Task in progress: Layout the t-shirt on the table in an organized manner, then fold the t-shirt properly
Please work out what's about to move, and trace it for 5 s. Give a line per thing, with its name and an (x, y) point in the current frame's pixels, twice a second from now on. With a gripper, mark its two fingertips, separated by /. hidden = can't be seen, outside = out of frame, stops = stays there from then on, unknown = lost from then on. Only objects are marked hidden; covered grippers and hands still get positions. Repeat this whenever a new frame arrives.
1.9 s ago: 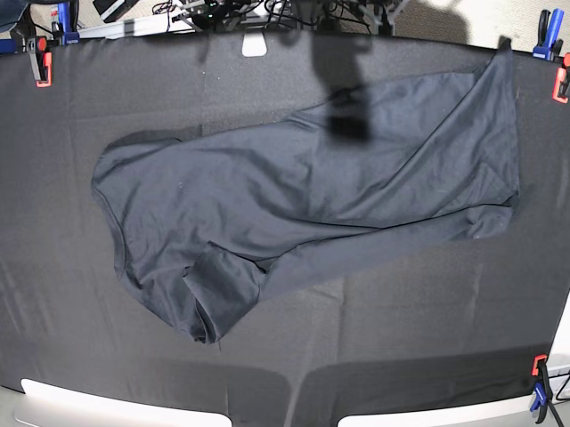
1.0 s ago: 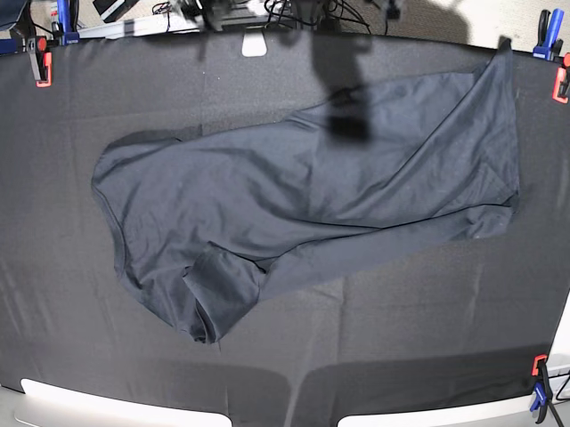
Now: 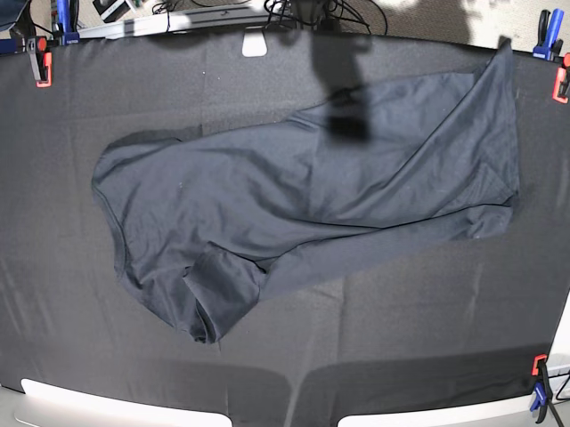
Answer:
dark grey t-shirt: (303, 194) (303, 194) (303, 194) (303, 194) (303, 194) (303, 194) (305, 194) (305, 194) (305, 195) (304, 202) (299, 224)
robot's left gripper: (493, 12)/(475, 9) (500, 121)/(480, 115) (509, 168)/(490, 160) (509, 161)/(491, 154) (509, 160)/(491, 153) (509, 160)/(491, 153) (513, 151)/(495, 144) (527, 117)/(510, 116) (516, 76)/(500, 76) (470, 96)/(469, 96) (525, 189)/(525, 189)
robot's right gripper: outside/(185, 2) (163, 92)/(144, 106) (150, 161)/(121, 176) (124, 188)/(99, 193) (99, 190)/(75, 192) (117, 181)/(101, 183) (107, 189)/(106, 190) (107, 193)/(106, 193) (107, 193)/(106, 194) (107, 193)/(106, 193) (104, 254)/(103, 254)

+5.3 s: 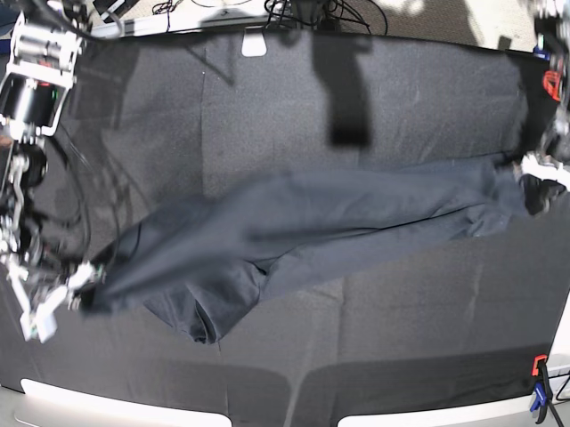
dark grey t-shirt: (297, 238) (300, 261) (299, 260) (298, 260) (297, 260) (297, 260) (296, 260) (296, 259) (297, 257) (271, 234) (245, 211)
robot's left gripper: (534, 217)/(534, 217) (538, 262)/(538, 262) (511, 273)/(511, 274) (515, 273)/(515, 274) (515, 274)/(515, 274) (515, 274)/(515, 274) (515, 274)/(515, 274) (515, 272)/(515, 272) (516, 271)/(516, 272) (539, 265)/(539, 265) (523, 183)/(519, 182)
robot's right gripper: (86, 306)/(85, 306) (88, 334)/(87, 334) (103, 352)/(85, 351) (117, 358)/(98, 359) (124, 283)/(108, 284) (168, 204)/(155, 218) (172, 224)/(161, 240) (175, 231)/(163, 247) (142, 258)/(141, 258) (72, 213)/(72, 214) (62, 124)/(61, 125)

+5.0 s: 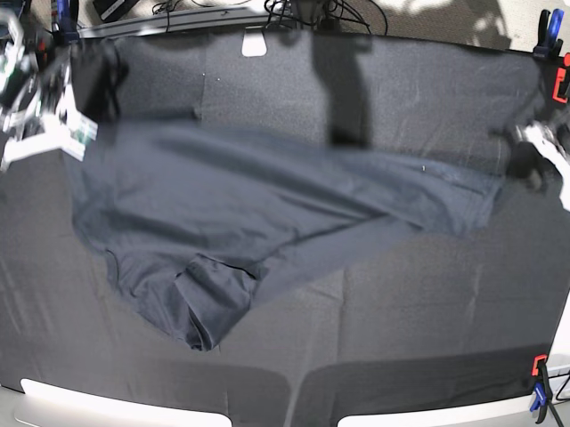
dark grey t-shirt: (245, 211) (237, 203) (237, 202) (242, 199) (251, 194) (262, 185) (274, 175) (281, 170) (281, 169) (282, 172) (283, 174)
robot's left gripper: (523, 183)/(519, 182) (500, 208)/(488, 208) (479, 193)/(468, 195) (460, 196)/(459, 196) (521, 118)/(520, 118) (511, 69)/(505, 67) (541, 100)/(524, 95) (495, 168)/(475, 155) (462, 163)/(445, 148) (463, 171)/(462, 169) (476, 188)/(474, 187)
robot's right gripper: (62, 124)/(61, 125) (76, 97)/(76, 98) (76, 104)/(75, 105) (76, 104)/(75, 105) (76, 105)/(76, 106) (72, 102)/(72, 103) (81, 100)/(69, 117) (67, 193)/(52, 207) (61, 203)/(45, 216) (64, 207)/(48, 220) (128, 258)/(103, 280)

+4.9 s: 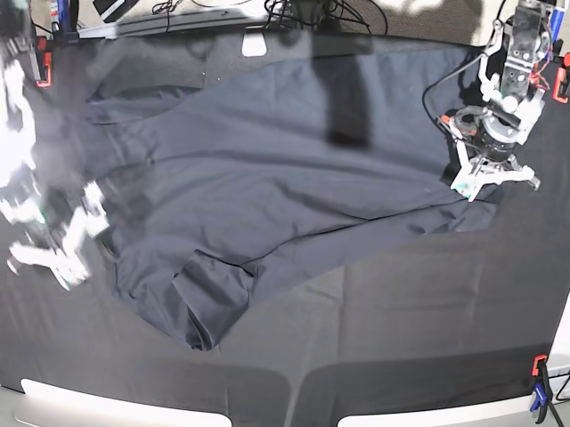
dark grey t-shirt: (283, 174) (283, 174) (284, 175) (285, 176) (286, 176) (286, 176) (286, 176) (286, 176) (287, 181) (294, 197) (314, 221)
robot's left gripper: (476, 188)/(474, 187) (476, 188)/(474, 187) (482, 192)/(480, 191) (485, 195)/(483, 194) (487, 197)/(486, 197) (487, 197)/(486, 197) (487, 198)/(486, 197) (487, 198)/(486, 197) (494, 209)/(492, 208) (506, 292)/(504, 292) (522, 360)/(520, 360)
robot's right gripper: (113, 252)/(86, 273) (210, 263)/(192, 290) (188, 262)/(176, 280) (189, 295)/(189, 295) (195, 286)/(178, 301) (192, 296)/(191, 297) (201, 297)/(182, 314) (191, 281)/(172, 294) (191, 332)/(190, 333) (162, 379)/(161, 379) (172, 402)/(171, 402)

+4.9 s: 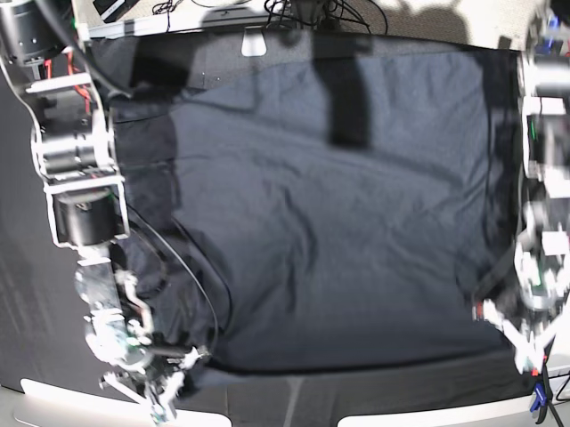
dark grey t-shirt: (313, 218) (317, 235) (310, 228) (305, 222) (305, 222) (305, 222) (305, 222) (305, 222) (308, 226) (330, 238) (333, 240)
robot's left gripper: (518, 351)/(517, 351) (528, 371)/(526, 371) (537, 361)/(518, 363) (511, 313)/(492, 312) (533, 224)/(512, 224) (523, 184)/(502, 182) (530, 188)/(508, 186) stops
robot's right gripper: (173, 394)/(172, 394) (181, 404)/(164, 408) (187, 405)/(161, 413) (156, 370)/(133, 379) (161, 259)/(144, 281) (169, 115)/(160, 146) (117, 106)/(111, 135) (125, 113)/(122, 124) (162, 198)/(162, 198) (180, 262)/(180, 263) (185, 287)/(175, 296)

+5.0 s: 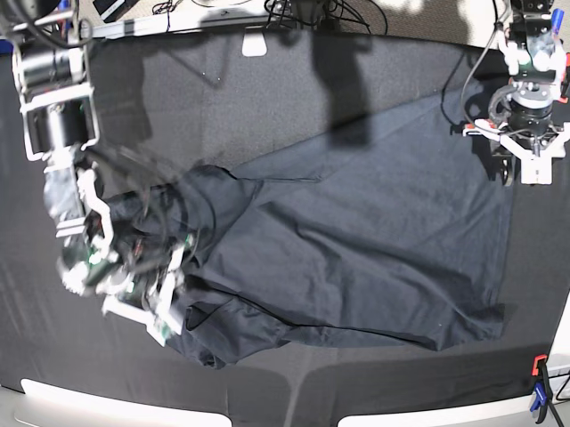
dark grey t-shirt: (333, 240) (335, 240) (336, 239) (337, 239) (337, 239) (335, 237) (320, 225) (306, 213) (297, 204) stops
robot's left gripper: (528, 187)/(507, 186) (528, 187)/(507, 186) (529, 187)/(507, 186) (528, 187)/(507, 186) (549, 171)/(529, 172) (537, 106)/(520, 111) (530, 115)/(513, 119) (528, 116)/(510, 120) (528, 117)/(510, 121) (525, 118)/(507, 121) (533, 119)/(515, 120)
robot's right gripper: (185, 287)/(175, 296) (150, 230)/(139, 242) (149, 208)/(127, 221) (167, 215)/(156, 221) (159, 216)/(158, 217) (162, 218)/(162, 218) (138, 179)/(138, 179) (137, 63)/(136, 64) outside outside/(156, 0) outside/(162, 8)

